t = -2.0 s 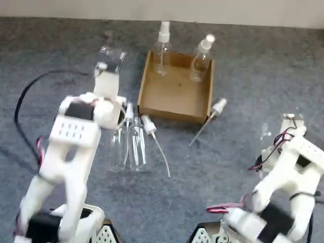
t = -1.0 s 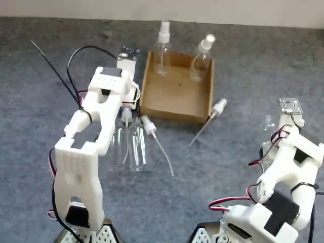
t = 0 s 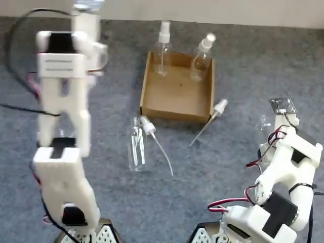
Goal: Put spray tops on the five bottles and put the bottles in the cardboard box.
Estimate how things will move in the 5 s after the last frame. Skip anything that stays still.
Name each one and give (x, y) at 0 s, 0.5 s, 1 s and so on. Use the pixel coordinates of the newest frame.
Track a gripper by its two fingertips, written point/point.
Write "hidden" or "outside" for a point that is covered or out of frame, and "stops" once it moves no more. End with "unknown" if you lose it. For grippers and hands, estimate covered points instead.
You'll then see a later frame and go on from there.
white spray top with tube: hidden hidden hidden (70, 160) (83, 154) (77, 153) (76, 154) (78, 153) (82, 144) (94, 142) (95, 144)
clear plastic bottle: (60, 154) (48, 162) (67, 157) (100, 152) (117, 151) stops
clear plastic bottle: (266, 139) (266, 139) (266, 139) (266, 139) (266, 139) (266, 139) (266, 139) (265, 139) hidden hidden (272, 136)
left gripper: (81, 85)/(90, 86) outside (35, 159)/(44, 159) (71, 148)/(80, 150) (84, 141)/(93, 144) (78, 139)/(87, 142) (77, 139)/(86, 142) (79, 136)/(88, 139) (80, 121)/(89, 123) (85, 116)/(94, 114) (87, 119)/(96, 118)
right gripper: (259, 145)/(276, 143) (259, 145)/(276, 143) (259, 145)/(276, 143) (259, 145)/(276, 143) (259, 145)/(276, 143) (259, 145)/(276, 143) (259, 146)/(276, 142) (259, 148)/(276, 142) (258, 151)/(276, 142) (258, 146)/(278, 138) (264, 127)/(283, 127)

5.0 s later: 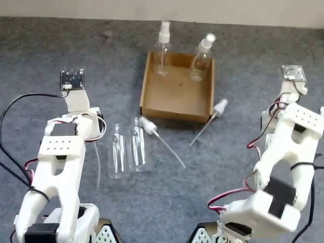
white spray top with tube: (95, 144) (95, 144) (94, 139) (87, 111) (81, 90) (81, 92) (81, 94) (83, 96) (87, 97) (89, 97) (78, 94)
clear plastic bottle: (272, 136) hidden hidden hidden (183, 128) (167, 136) (150, 143) (141, 147) (142, 146) stops
left gripper: (87, 119)/(96, 118) (87, 119)/(96, 118) (84, 114)/(94, 112) (73, 88)/(85, 85) (63, 68)/(77, 64) (59, 74)/(71, 68) (54, 80)/(65, 72) (54, 84)/(64, 75) (59, 85)/(70, 77) (60, 86)/(72, 78) (46, 84)/(58, 75)
right gripper: (264, 127)/(283, 127) (263, 122)/(281, 118) (254, 119)/(270, 111) (209, 122)/(226, 113) (169, 127)/(188, 116) (150, 137)/(171, 123) (132, 147)/(154, 130) (122, 152)/(144, 134) (124, 150)/(146, 133) stops

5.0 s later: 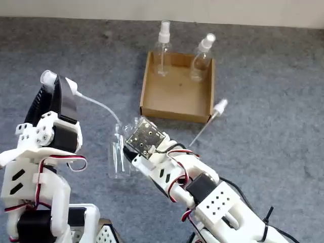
white spray top with tube: (78, 94) (94, 97) (118, 117) (135, 125) (147, 112) (155, 106) (151, 75) (141, 72) (144, 82) (157, 64) (161, 56)
clear plastic bottle: (143, 145) (143, 145) (143, 145) (149, 147) (151, 138) (158, 133) (153, 104) (146, 100) (147, 107) (155, 85) (159, 74)
left gripper: (46, 84)/(58, 75) (67, 86)/(79, 77) (102, 107)/(115, 102) (121, 114)/(135, 112) (128, 118)/(141, 117) (110, 113)/(133, 111) (113, 115)/(146, 123) (116, 114)/(153, 131) (118, 113)/(154, 130) (98, 110)/(126, 117) (84, 107)/(100, 107)
right gripper: (125, 149)/(148, 132) (125, 149)/(148, 132) (125, 149)/(148, 132) (136, 147)/(157, 133) (140, 139)/(162, 127) (144, 123)/(167, 116) (140, 92)/(163, 86) (130, 90)/(154, 81) (132, 98)/(156, 88) (145, 74)/(166, 69) (150, 61)/(169, 59)

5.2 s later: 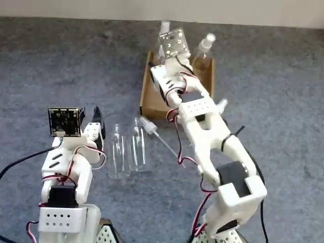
white spray top with tube: (161, 59) (160, 63) (159, 63) (159, 64) (158, 65) hidden hidden hidden hidden (157, 66) (157, 66)
right gripper: (149, 63)/(169, 61) (150, 68)/(169, 65) (149, 67)/(169, 65) (149, 68)/(169, 66) (148, 69)/(169, 65) (146, 70)/(169, 65) (147, 70)/(169, 65) (147, 70)/(170, 65) (149, 60)/(171, 56) (152, 60)/(175, 56) (161, 110)/(182, 102)

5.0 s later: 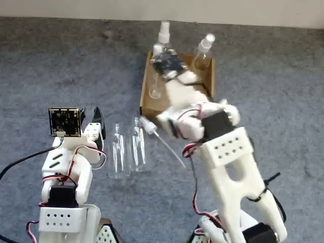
white spray top with tube: (211, 119) (211, 119) (211, 120) (221, 123) (226, 124) (225, 123) (226, 125) (227, 127) hidden (123, 148) (119, 159)
left gripper: (85, 107)/(97, 106) (85, 107)/(97, 106) (85, 107)/(97, 106) (85, 107)/(97, 106) (85, 107)/(97, 106) (85, 107)/(97, 106) (85, 107)/(97, 106) (85, 107)/(97, 106) (69, 107)/(82, 105) (34, 117)/(45, 114) (40, 126)/(52, 124)
right gripper: (161, 110)/(182, 102) (196, 114)/(217, 111) (202, 118)/(222, 117) (212, 119)/(230, 119) (219, 114)/(236, 116) (223, 106)/(239, 108) (225, 105)/(238, 107) (226, 106)/(236, 108) (182, 88)/(192, 87) (117, 124)/(126, 119) (116, 136)/(128, 130)

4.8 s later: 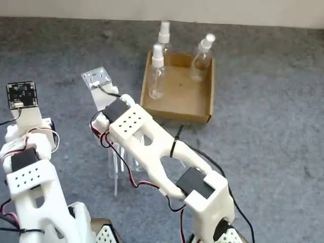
clear plastic bottle: (118, 151) (110, 152) stops
clear plastic bottle: (138, 145) (140, 145) (145, 149) (152, 150) (208, 145) (252, 147) (262, 152) (261, 155) stops
white spray top with tube: (160, 138) (160, 138) hidden hidden (164, 137) (164, 137) (164, 137) (164, 137) (155, 142) (136, 149) (131, 151)
white spray top with tube: (116, 154) (124, 165) (126, 168) stops
left gripper: (38, 125)/(51, 122) (43, 128)/(55, 127) (43, 129)/(55, 128) (49, 131)/(60, 130) (95, 132)/(107, 133) (131, 130)/(144, 131) (139, 129)/(152, 128) (140, 129)/(152, 124) (142, 129)/(151, 128) (133, 131)/(143, 134) (121, 129)/(133, 132)
right gripper: (111, 135)/(121, 130) (124, 138)/(138, 131) (133, 145)/(148, 137) (140, 145)/(157, 136) (199, 145)/(215, 136) (245, 151)/(261, 141) (254, 157)/(269, 147) (253, 160)/(268, 150) stops

